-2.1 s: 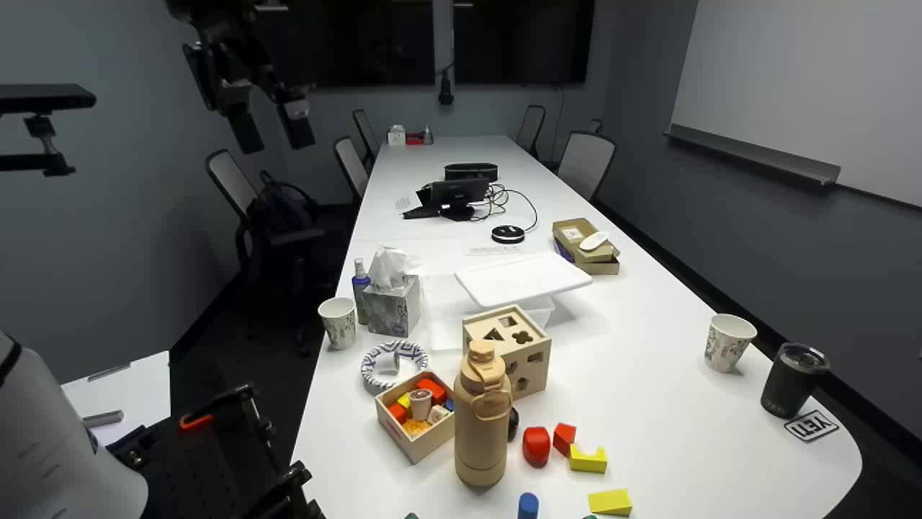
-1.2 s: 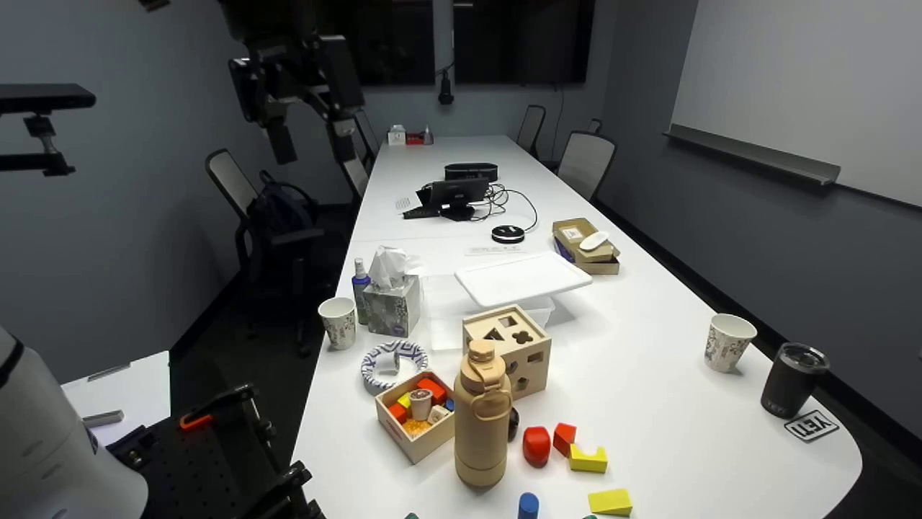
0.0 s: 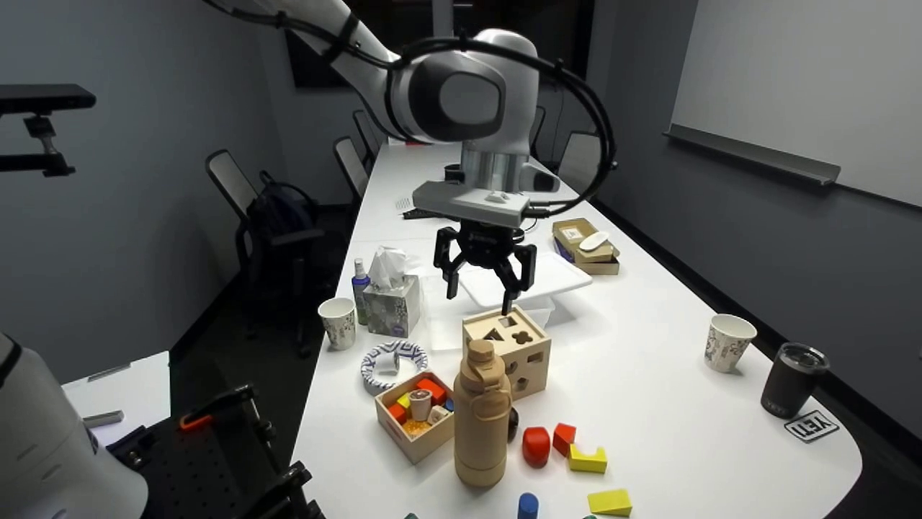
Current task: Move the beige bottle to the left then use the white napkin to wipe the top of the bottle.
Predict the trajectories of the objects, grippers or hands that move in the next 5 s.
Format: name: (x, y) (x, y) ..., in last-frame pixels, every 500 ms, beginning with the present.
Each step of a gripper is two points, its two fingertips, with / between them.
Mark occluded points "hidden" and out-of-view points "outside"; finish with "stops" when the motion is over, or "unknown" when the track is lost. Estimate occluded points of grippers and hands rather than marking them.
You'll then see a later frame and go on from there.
gripper: (506, 311)/(456, 297) (509, 347)/(457, 328) (505, 358)/(460, 343) (495, 360)/(469, 352) (497, 360)/(473, 352) (494, 359)/(473, 350) (491, 361)/(475, 349) (488, 361)/(479, 348) (483, 360)/(482, 346) (478, 364)/(480, 349) (469, 366)/(470, 339)

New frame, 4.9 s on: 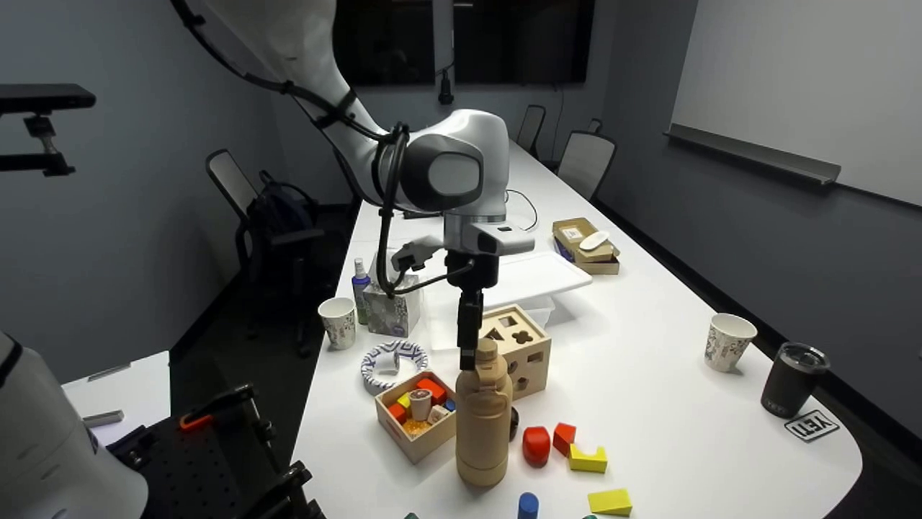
gripper: (470, 368)/(472, 342) (457, 341)/(444, 317) (476, 345)/(437, 323) (489, 356)/(435, 340) (517, 346)/(458, 346) (517, 349)/(460, 349) (507, 359)/(451, 354) (508, 360)/(453, 354) (511, 365)/(456, 358) stops

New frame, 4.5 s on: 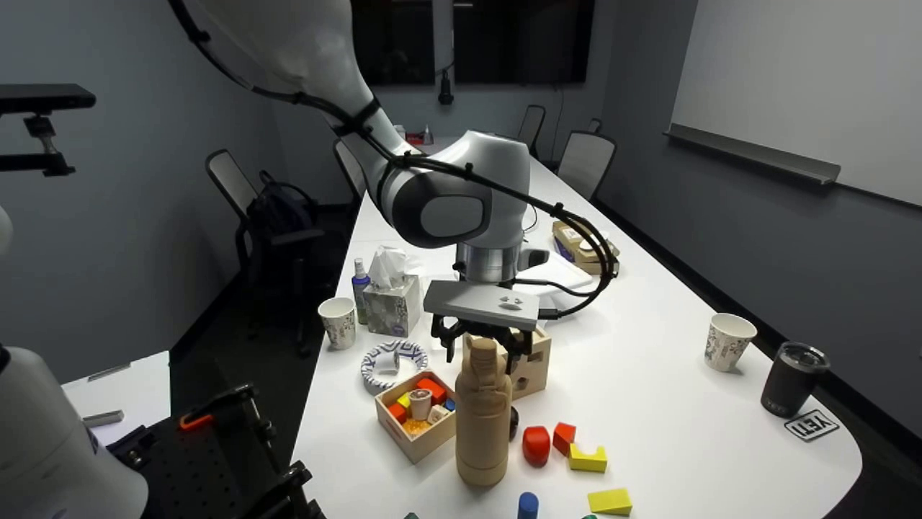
beige bottle: (483, 417) (483, 417) (483, 417) (482, 411) (477, 386) (458, 361) (416, 356) (368, 355) (329, 355) (342, 361) (346, 365)
gripper: (509, 370)/(455, 360) (513, 371)/(461, 362) (510, 372)/(467, 365) (508, 370)/(467, 362) (501, 343)/(460, 337) (483, 313)/(441, 309) (429, 289)/(386, 287) (368, 301)/(326, 300) (345, 306)/(305, 307) (356, 319)/(319, 322) (369, 316)/(323, 320)

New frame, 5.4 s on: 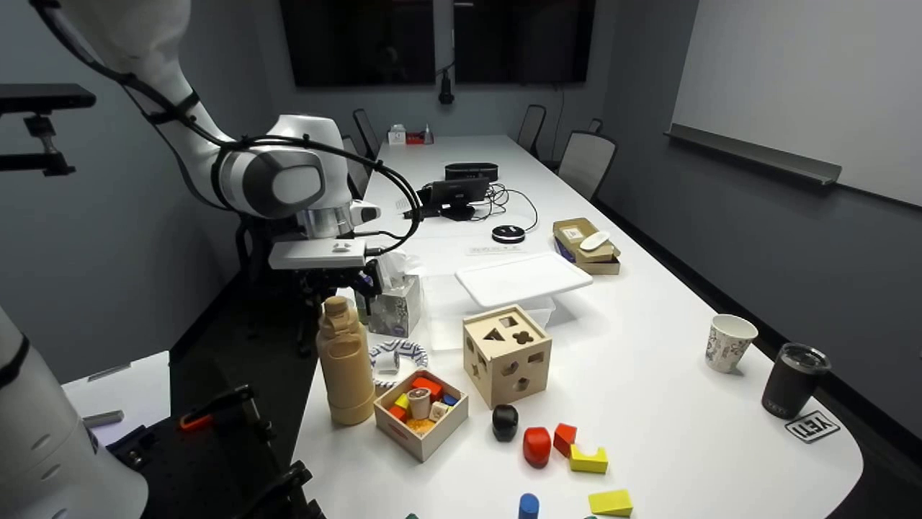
white napkin: (389, 268) (389, 268) (389, 268) (389, 268) (389, 268) (389, 268) (388, 268) (386, 267) (386, 257) (380, 238) (351, 225)
gripper: (369, 311)/(323, 314) (358, 293)/(312, 291) (359, 277)/(315, 277) (364, 273)/(321, 273) (401, 244)/(364, 252) (399, 255)/(368, 262) (397, 259)/(384, 263) (383, 261)/(383, 261) (381, 237)/(381, 237) (367, 204)/(367, 204) (346, 191)/(346, 191)

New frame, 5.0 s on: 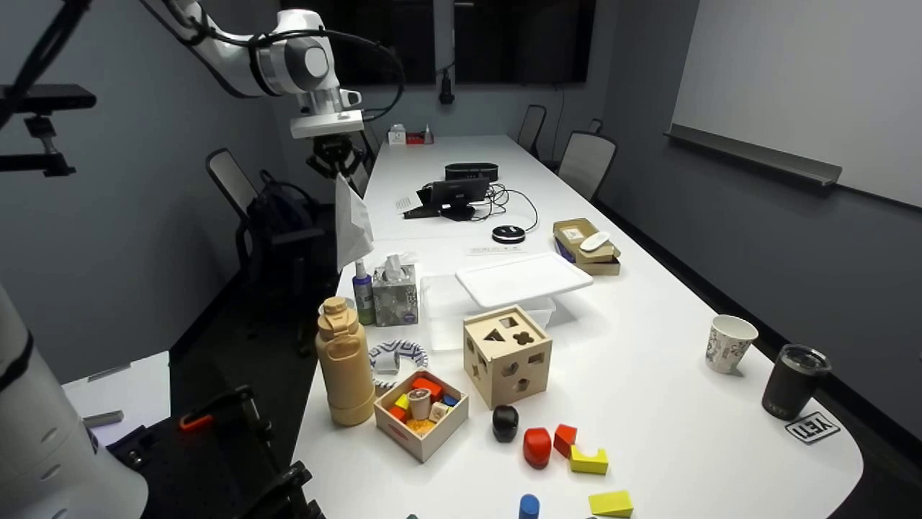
white napkin: (351, 225) (327, 267) (321, 279) (316, 289) (319, 301) (328, 314) (352, 319) (372, 312) (353, 305) (309, 311) (321, 303)
gripper: (346, 191)/(346, 191) (326, 227)/(326, 227) (330, 255)/(330, 255) (316, 268)/(316, 268) (298, 294)/(297, 294) (325, 316)/(324, 316) (372, 298)/(372, 298) (389, 281)/(389, 281) (354, 276)/(354, 276) (307, 281)/(307, 281) (298, 272)/(297, 272)

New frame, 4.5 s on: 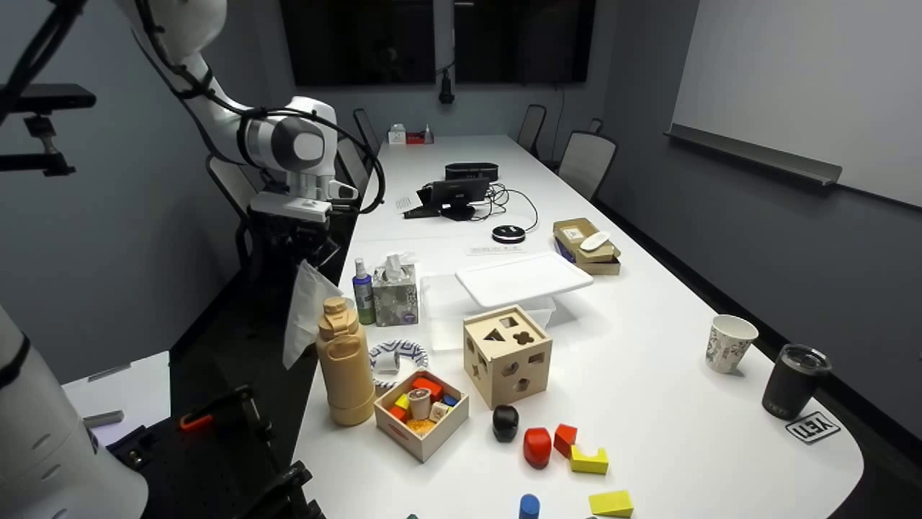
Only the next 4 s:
white napkin: (308, 311) (320, 303) (332, 295) (346, 279) (371, 245) (390, 227) (387, 223) (394, 231) (398, 248)
gripper: (308, 281)/(308, 281) (299, 272)/(298, 272) (308, 271)/(308, 271) (342, 247)/(342, 247) (366, 207)/(366, 207) (385, 192)/(385, 192) (378, 188)/(378, 188) (385, 197)/(385, 198) (394, 233)/(382, 243)

